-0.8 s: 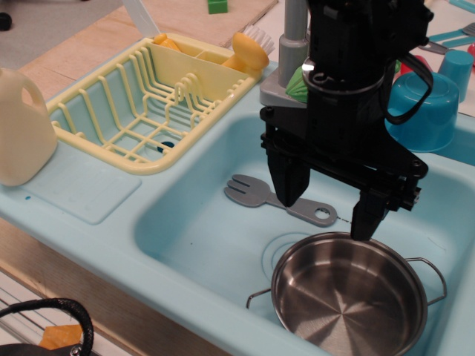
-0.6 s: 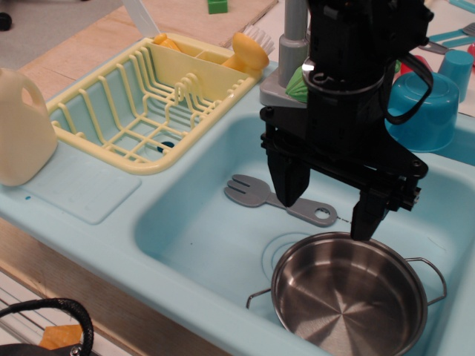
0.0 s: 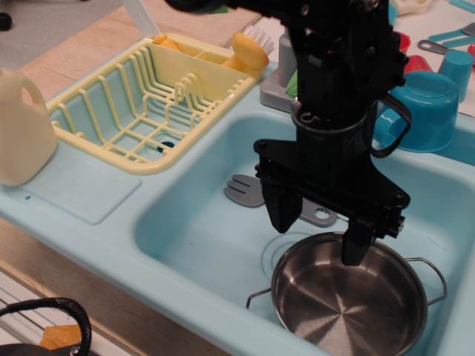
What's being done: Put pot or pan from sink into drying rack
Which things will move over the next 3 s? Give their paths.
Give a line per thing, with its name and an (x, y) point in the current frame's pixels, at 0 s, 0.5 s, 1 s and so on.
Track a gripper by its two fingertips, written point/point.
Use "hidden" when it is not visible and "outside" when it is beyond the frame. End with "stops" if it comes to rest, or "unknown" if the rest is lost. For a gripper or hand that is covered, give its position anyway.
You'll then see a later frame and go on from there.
stainless steel pot: (348, 300) (351, 300) (362, 294) (336, 244) (258, 186) (220, 127) (182, 67)
black robot gripper: (282, 231)/(350, 264) (287, 251)/(332, 271) (293, 269)/(311, 279) (263, 218)/(278, 226) (192, 161)/(205, 169) (155, 111)/(167, 118) (118, 60)/(129, 67)

